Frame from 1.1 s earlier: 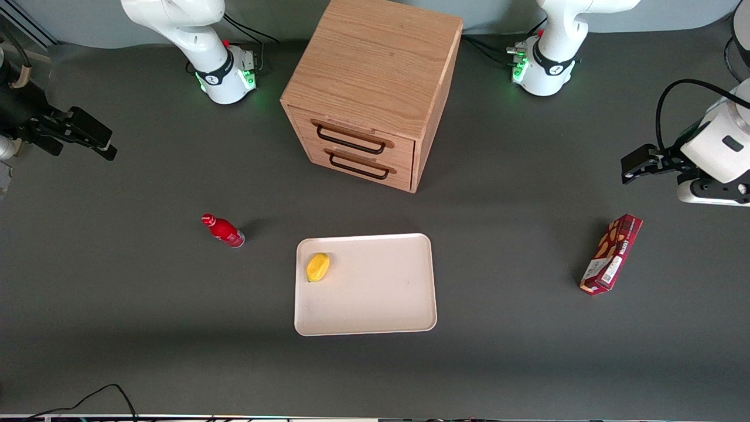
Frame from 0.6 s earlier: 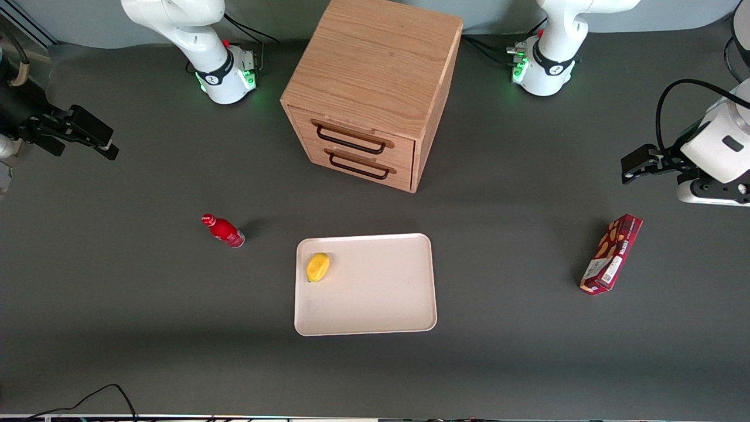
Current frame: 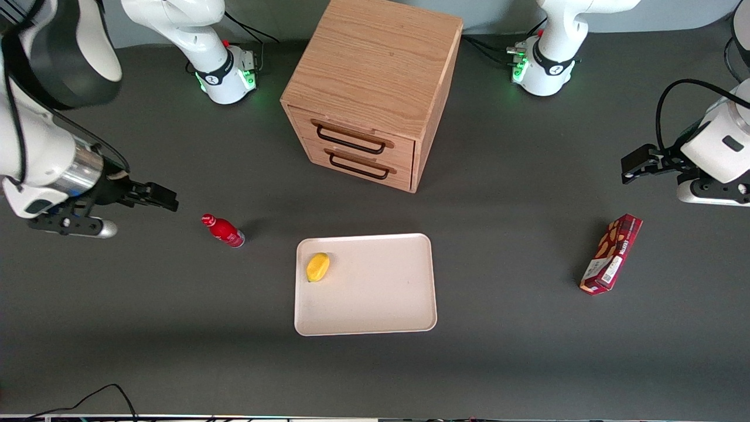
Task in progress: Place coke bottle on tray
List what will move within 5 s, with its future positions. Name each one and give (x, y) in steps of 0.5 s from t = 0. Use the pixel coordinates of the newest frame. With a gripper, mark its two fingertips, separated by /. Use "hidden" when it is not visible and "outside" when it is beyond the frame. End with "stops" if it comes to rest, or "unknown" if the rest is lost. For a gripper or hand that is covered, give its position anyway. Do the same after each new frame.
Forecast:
red coke bottle: (224, 231) (224, 231) (224, 231) (226, 235) (238, 249) (262, 272) (300, 294) (304, 304) stops
gripper: (136, 203)/(176, 207) (178, 217)/(212, 221) (197, 219)/(228, 222) (210, 221)/(222, 222) (199, 233)/(211, 233) (245, 255)/(258, 255) (283, 284)/(295, 285) (287, 292)/(299, 293) (288, 293)/(300, 294) (257, 307)/(289, 310) (156, 261)/(199, 266)

